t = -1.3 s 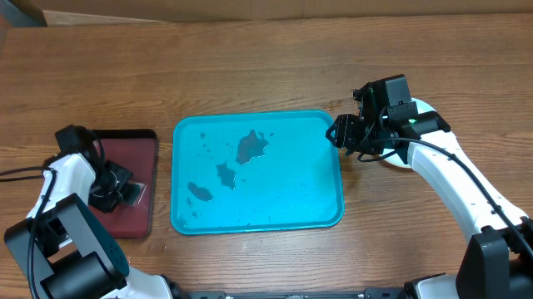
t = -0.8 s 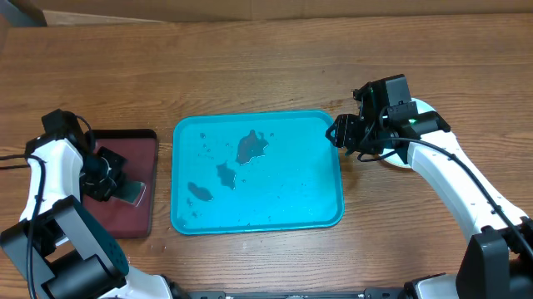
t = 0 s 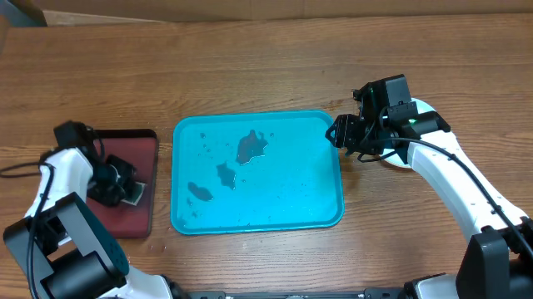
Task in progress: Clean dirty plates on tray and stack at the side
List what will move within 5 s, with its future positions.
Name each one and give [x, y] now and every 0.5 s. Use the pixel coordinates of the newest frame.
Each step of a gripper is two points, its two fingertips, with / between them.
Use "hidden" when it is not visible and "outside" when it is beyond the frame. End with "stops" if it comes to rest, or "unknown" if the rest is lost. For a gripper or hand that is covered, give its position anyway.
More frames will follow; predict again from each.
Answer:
robot's left gripper: [129, 188]/[129, 188] [108, 179]/[108, 179] [109, 196]/[114, 189] [83, 157]/[85, 155] [72, 149]/[105, 112] [118, 200]/[160, 175] [125, 226]/[165, 201] stops
robot's right gripper: [327, 136]/[345, 139] [327, 136]/[346, 139] [328, 138]/[346, 141] [328, 138]/[348, 143] [346, 140]/[370, 142] [389, 197]/[421, 194] [385, 200]/[430, 196] [385, 200]/[430, 196] [385, 206]/[430, 202] [382, 180]/[422, 177] [378, 172]/[416, 164]

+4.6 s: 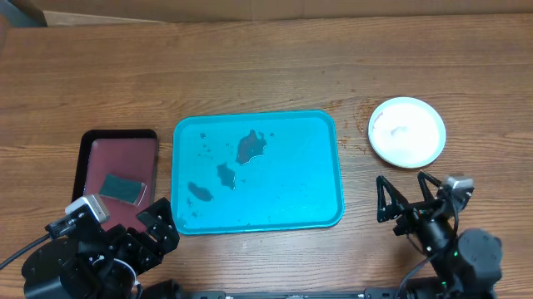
robot's left gripper: [125, 226]/[165, 201] [125, 226]/[165, 201] [125, 226]/[165, 201] [125, 226]/[165, 201] [125, 226]/[165, 201] [131, 217]/[176, 201] [155, 178]/[197, 178] [145, 175]/[188, 171] [135, 180]/[179, 172] stops
robot's right gripper: [379, 178]/[418, 173] [377, 172]/[416, 163] [379, 173]/[423, 164] stops

